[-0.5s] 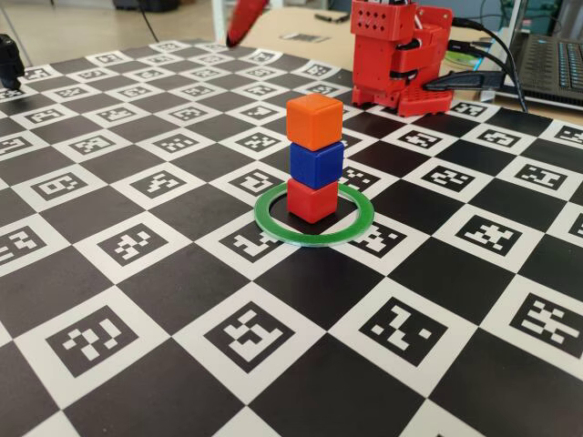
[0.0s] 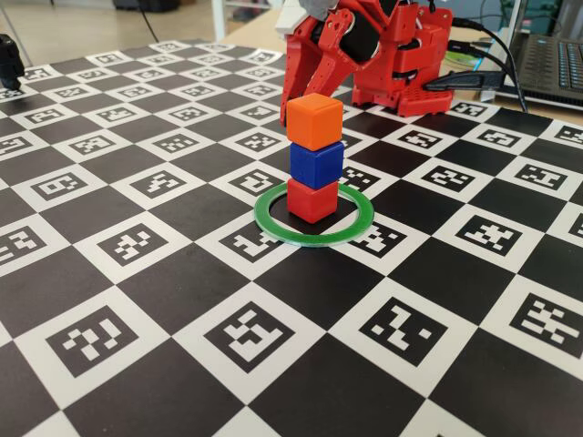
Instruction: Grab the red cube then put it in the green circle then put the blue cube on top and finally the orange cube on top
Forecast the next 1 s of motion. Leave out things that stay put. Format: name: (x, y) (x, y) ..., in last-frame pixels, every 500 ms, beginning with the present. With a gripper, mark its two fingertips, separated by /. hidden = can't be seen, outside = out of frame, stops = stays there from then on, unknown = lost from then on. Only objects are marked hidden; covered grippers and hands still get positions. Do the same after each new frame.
red robot gripper: (283, 126)/(291, 127) (320, 121)/(328, 123) (320, 121)/(328, 123)

